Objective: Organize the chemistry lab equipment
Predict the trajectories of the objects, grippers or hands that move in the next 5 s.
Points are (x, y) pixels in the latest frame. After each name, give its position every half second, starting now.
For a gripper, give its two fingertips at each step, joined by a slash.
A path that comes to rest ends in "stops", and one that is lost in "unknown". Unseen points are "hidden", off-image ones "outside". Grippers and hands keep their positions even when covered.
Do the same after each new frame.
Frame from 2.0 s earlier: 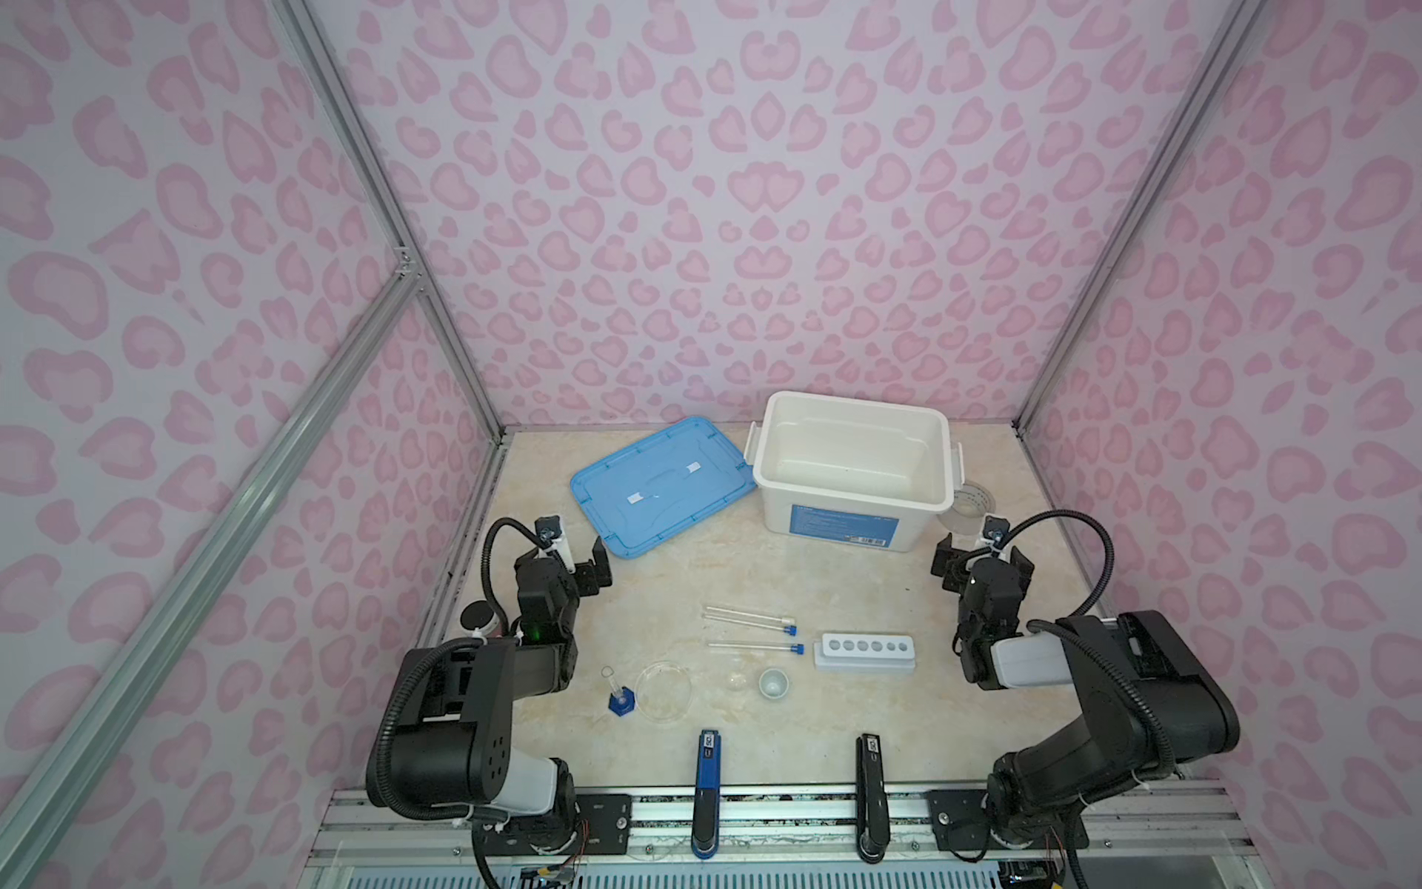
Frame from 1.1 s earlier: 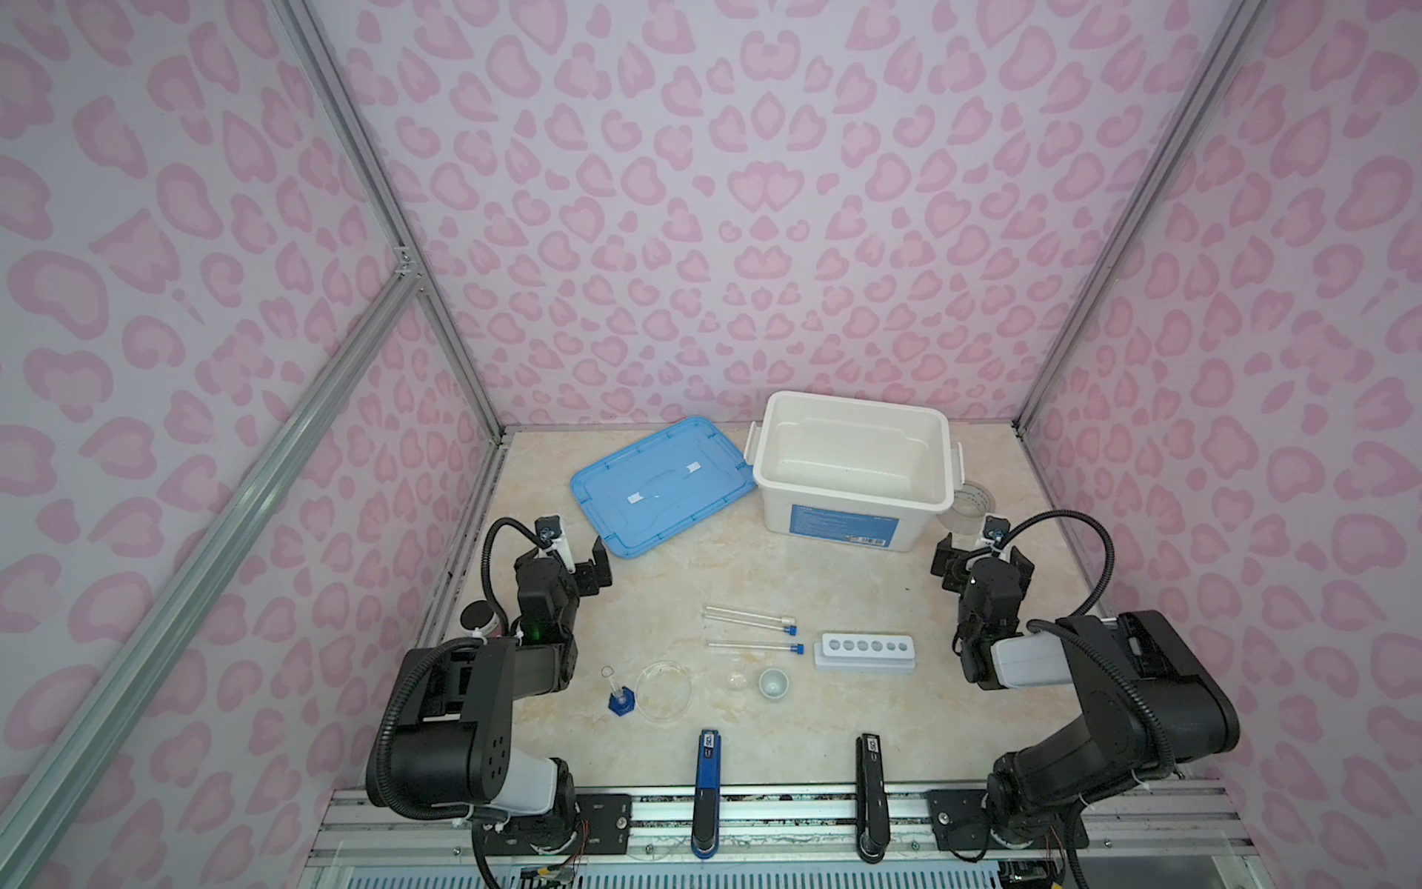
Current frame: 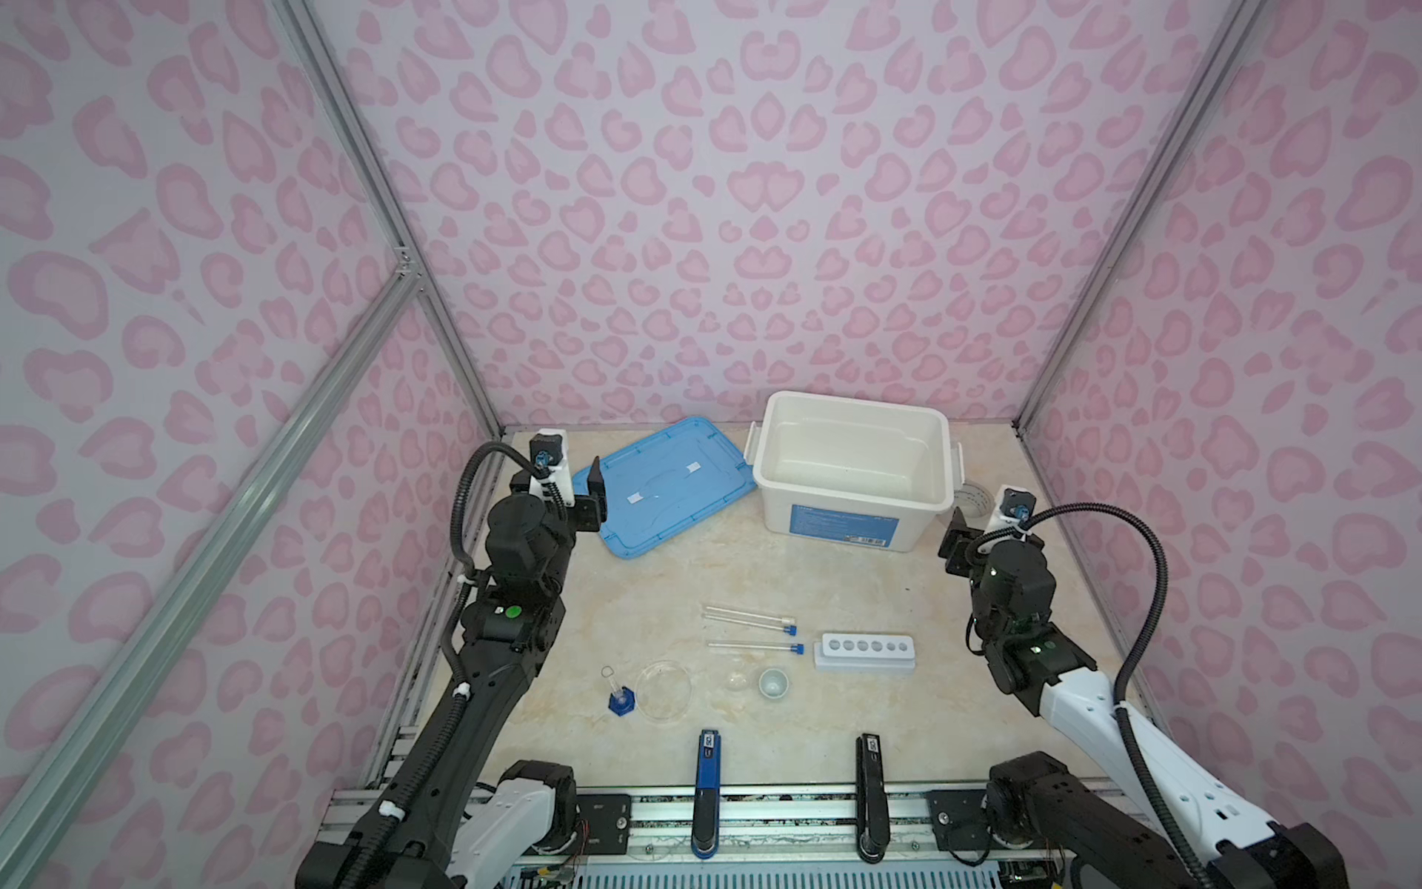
robot's left gripper: (545, 460)/(593, 462) (677, 511)/(705, 539) (708, 558)/(726, 585) (717, 575)/(731, 601) (725, 579)/(737, 606) (729, 585)/(740, 612) (728, 591)/(738, 615) (734, 595)/(741, 613) (742, 598)/(745, 607) stops
robot's right gripper: (957, 510)/(1008, 521) (899, 531)/(946, 524) (875, 545)/(912, 532) (878, 549)/(919, 536) stops

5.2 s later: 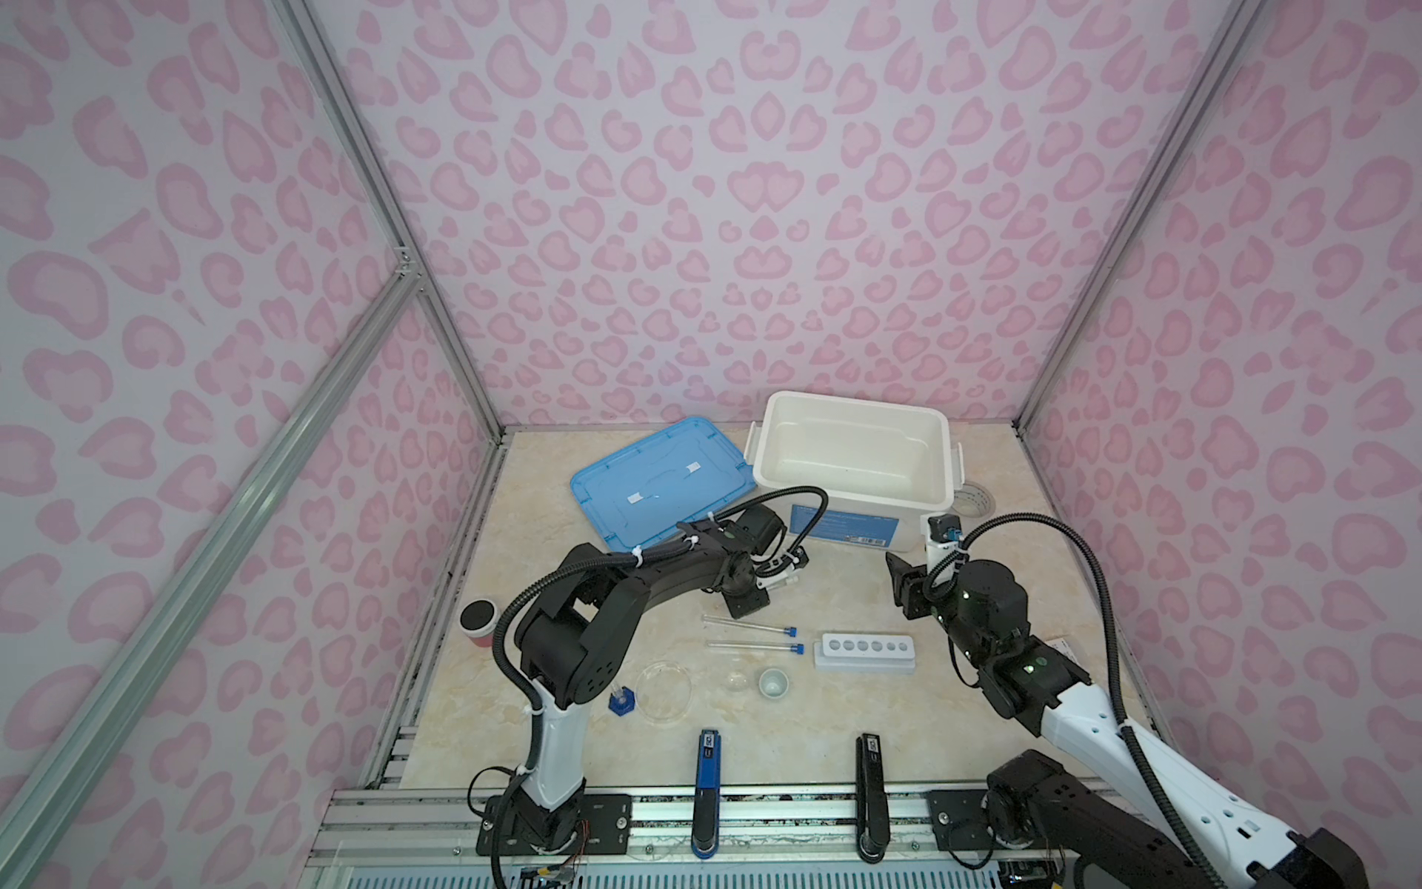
white-capped test tube: (751, 591) (751, 591) (751, 591) (751, 590) (753, 578) (758, 564) stops
robot's left gripper: (745, 597)/(749, 607) (746, 594)/(752, 607) (749, 597)/(752, 605) (743, 599)/(746, 607) (745, 570)/(749, 578) (753, 560)/(758, 569) (766, 566)/(770, 574) stops
robot's right gripper: (888, 555)/(924, 547) (890, 555)/(925, 548) (890, 556)/(925, 548) (886, 553)/(921, 547) (874, 553)/(907, 546) (854, 533)/(880, 521) (824, 543)/(841, 529) (809, 549)/(823, 536) (798, 548)/(807, 538) stops

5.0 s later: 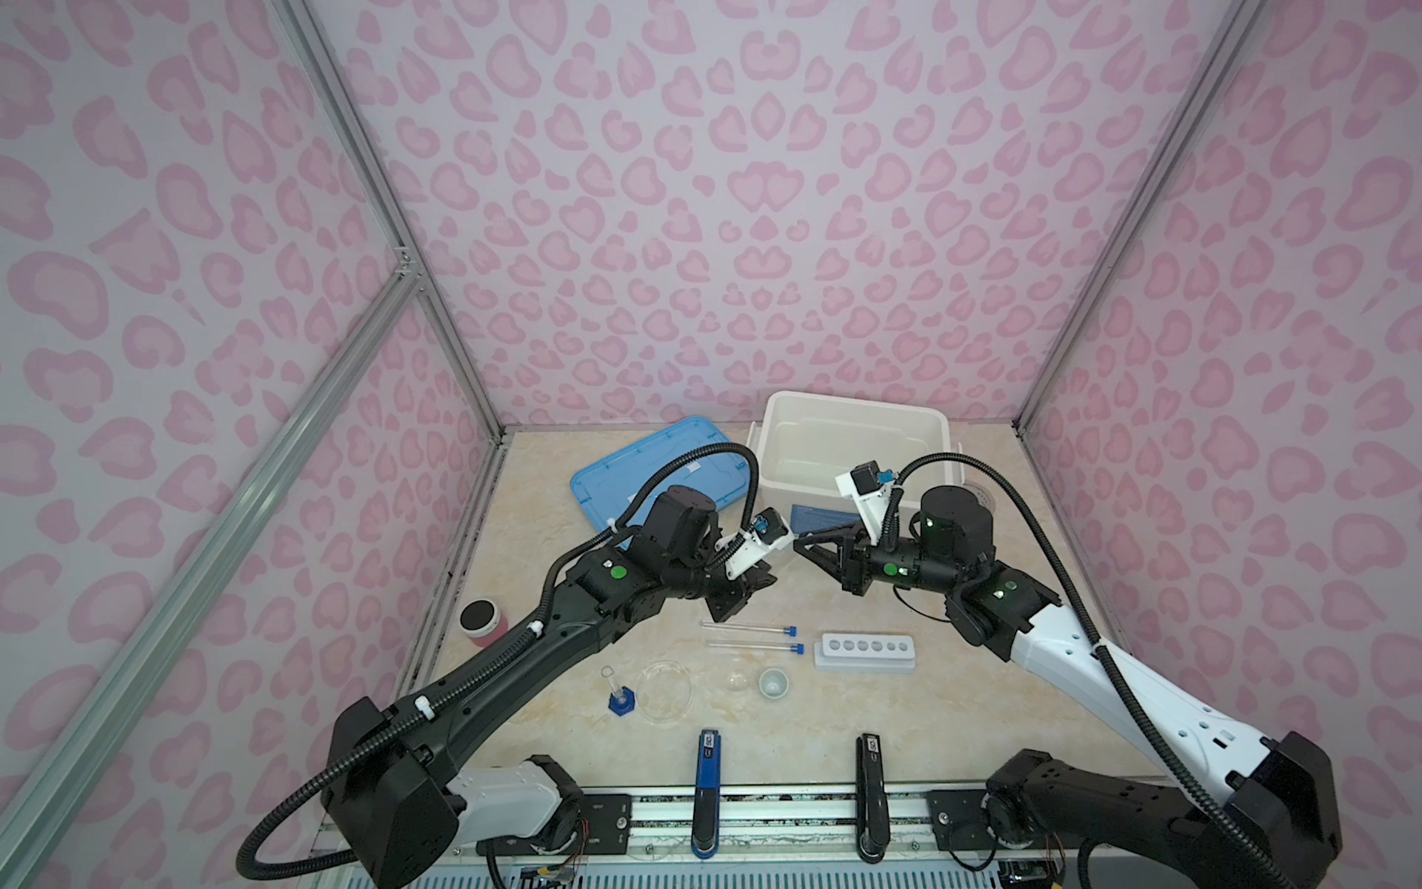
white-capped test tube: (767, 562) (798, 568) (830, 573) (856, 585) (854, 609) (849, 611) (849, 613) (849, 616) stops
robot's right gripper: (796, 542)/(800, 539) (798, 540)/(801, 538) (818, 538)/(822, 535) (852, 566)/(858, 563) (850, 594)/(856, 591) (843, 590)/(849, 586) (844, 591)/(850, 587) (841, 598)/(846, 594) stops

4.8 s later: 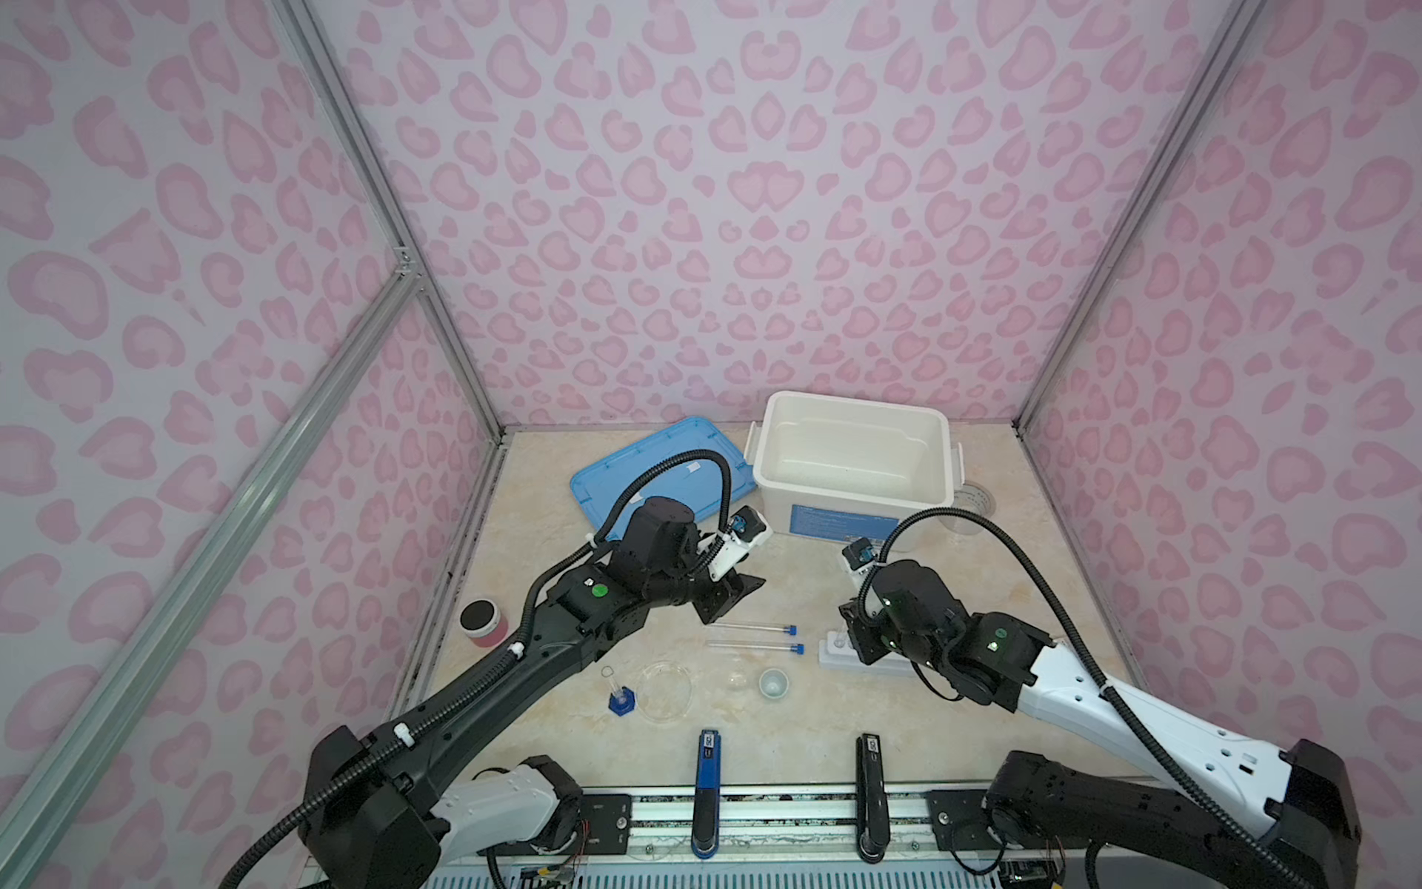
robot's left gripper: (747, 557)/(762, 581) (747, 557)/(762, 582) (747, 557)/(762, 582) (746, 558)/(761, 583) (749, 580)/(763, 605) (740, 599)/(752, 623) (735, 607)/(744, 630) (726, 611)/(735, 632) stops
robot's right gripper: (843, 609)/(849, 606) (842, 610)/(848, 607) (840, 609)/(845, 606) (839, 607)/(854, 599) (862, 581)/(881, 573) (889, 568)/(909, 562) (892, 565)/(911, 559) stops

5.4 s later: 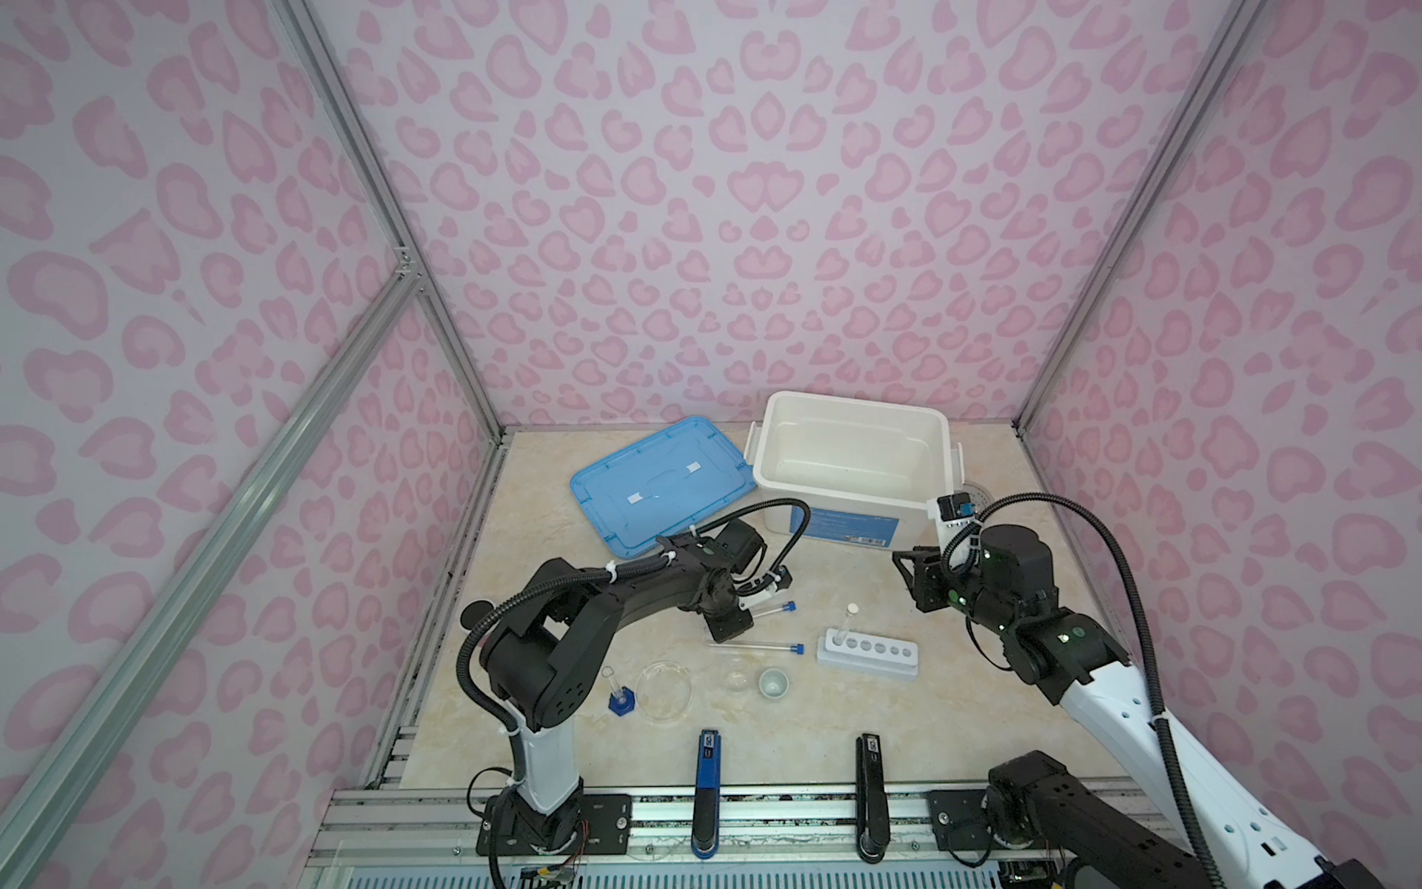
blue-capped test tube: (751, 613) (751, 609) (755, 593) (769, 562) (768, 553) (764, 553) (764, 553) (764, 553) (766, 553) (795, 553) (843, 552)
robot's left gripper: (731, 619)/(736, 629) (733, 620)/(736, 627) (737, 603)/(740, 611) (748, 571)/(752, 579) (747, 568)/(751, 577) (747, 566)/(752, 575) (748, 567)/(752, 576) (747, 567)/(751, 576) (745, 563)/(753, 579) (739, 555)/(755, 584) (742, 550)/(760, 580)
robot's right gripper: (894, 555)/(912, 552) (893, 555)/(912, 552) (889, 554)/(908, 551) (867, 551)/(885, 544) (823, 547)/(840, 535) (803, 546)/(819, 534) (796, 537)/(809, 528) (791, 537)/(799, 531) (793, 535)/(798, 531) (801, 535)/(806, 533) (835, 524)/(840, 521)

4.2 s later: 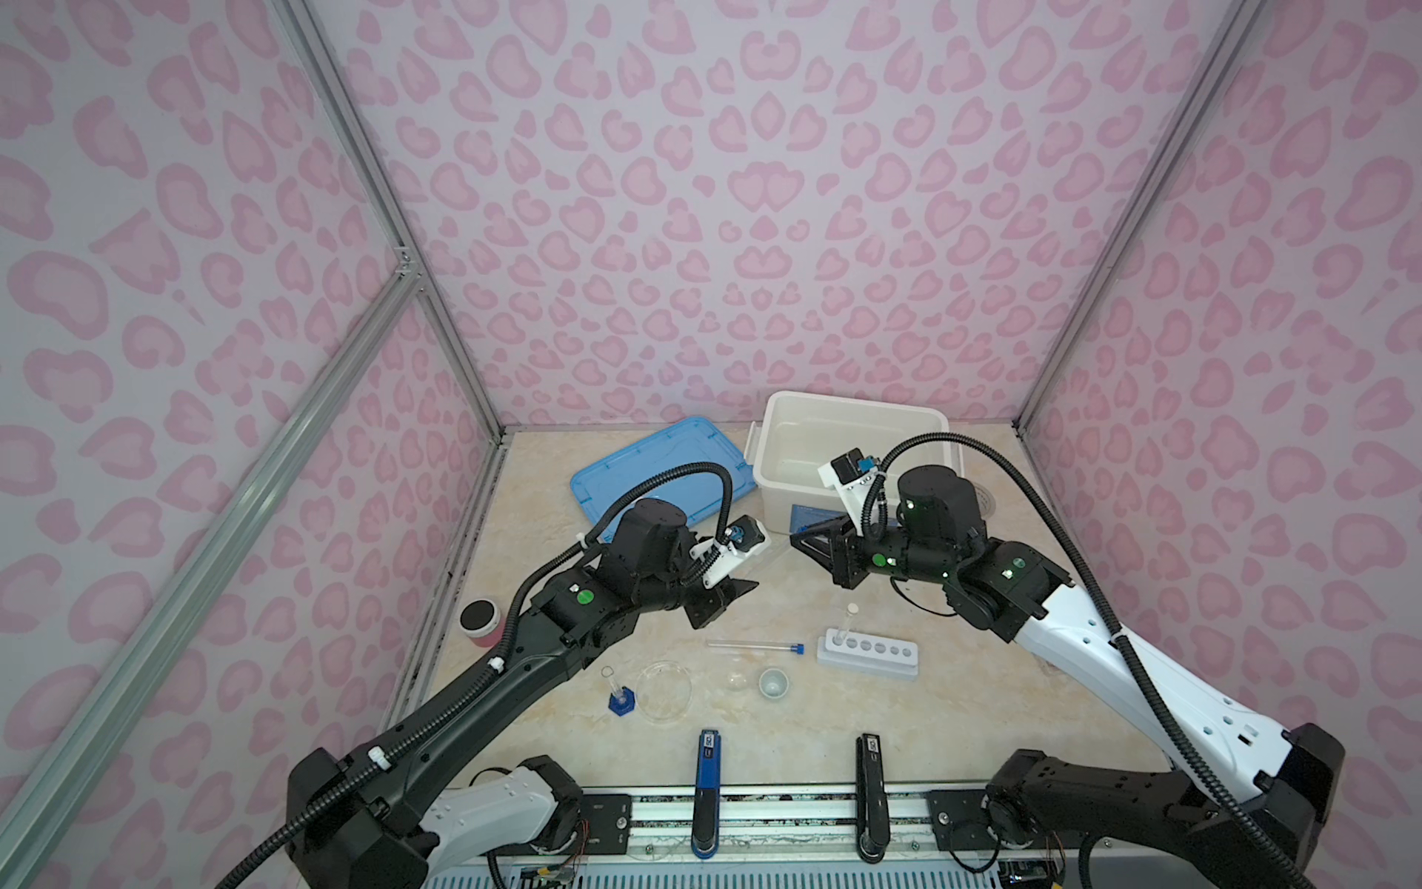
blue-capped test tube: (767, 553) (814, 552) (861, 551) (889, 585) (883, 604) (876, 614) (872, 619) (869, 622) stops
robot's right gripper: (793, 537)/(798, 534) (813, 534)/(817, 531) (855, 524)/(861, 521) (891, 562)/(897, 559) (877, 583)/(883, 580) (873, 591)/(880, 589) (870, 598)/(876, 596) (867, 603)/(873, 601) (863, 606)/(869, 604) stops

